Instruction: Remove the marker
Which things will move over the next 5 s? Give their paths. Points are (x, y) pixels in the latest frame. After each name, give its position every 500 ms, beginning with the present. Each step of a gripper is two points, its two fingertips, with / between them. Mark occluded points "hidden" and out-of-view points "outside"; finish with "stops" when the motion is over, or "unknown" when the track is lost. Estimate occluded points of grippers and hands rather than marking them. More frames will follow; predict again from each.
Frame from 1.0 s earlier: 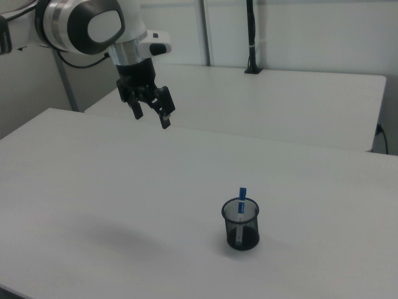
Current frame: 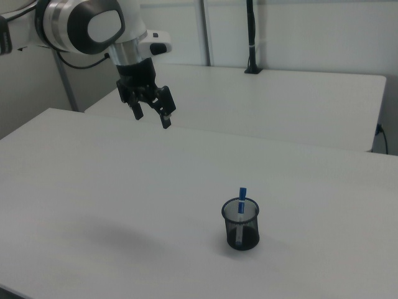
blue and white marker: (241, 217) (241, 217) (241, 217) (241, 217) (241, 217) (241, 217) (238, 203) (224, 188) (189, 180) (178, 189) (171, 201)
gripper: (167, 126)/(142, 119) (185, 130)/(154, 126) (229, 154)/(195, 154) (250, 176)/(218, 176) (263, 193)/(233, 191) (254, 196)/(239, 194) (247, 190)/(241, 189) (239, 153)/(232, 153) (202, 154)/(196, 152) (173, 177)/(168, 176) (176, 189)/(171, 187)

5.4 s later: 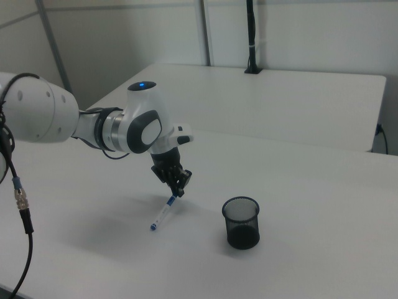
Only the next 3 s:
gripper: (182, 195)/(178, 193) (186, 197)/(174, 193) (191, 174)/(169, 168) (173, 138)/(150, 132) (148, 130)/(126, 122) (154, 128)/(131, 119) (159, 123)/(134, 116)

